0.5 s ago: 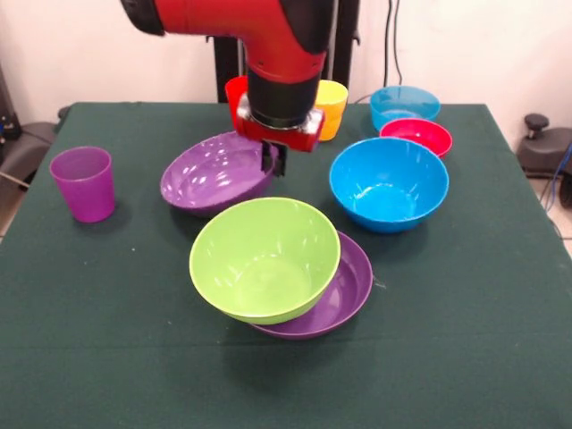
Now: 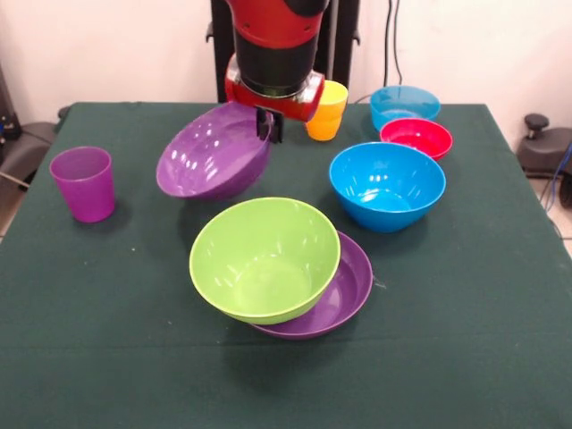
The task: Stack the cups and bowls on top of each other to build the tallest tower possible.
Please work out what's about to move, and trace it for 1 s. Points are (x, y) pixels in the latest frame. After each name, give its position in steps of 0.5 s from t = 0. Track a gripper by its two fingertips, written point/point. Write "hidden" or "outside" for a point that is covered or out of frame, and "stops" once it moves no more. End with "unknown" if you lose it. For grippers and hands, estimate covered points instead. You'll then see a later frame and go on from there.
glossy purple bowl: (214, 151) (214, 152) (203, 132)
gripper: (272, 140)/(272, 140) (277, 136)/(277, 136) (275, 118)/(275, 118)

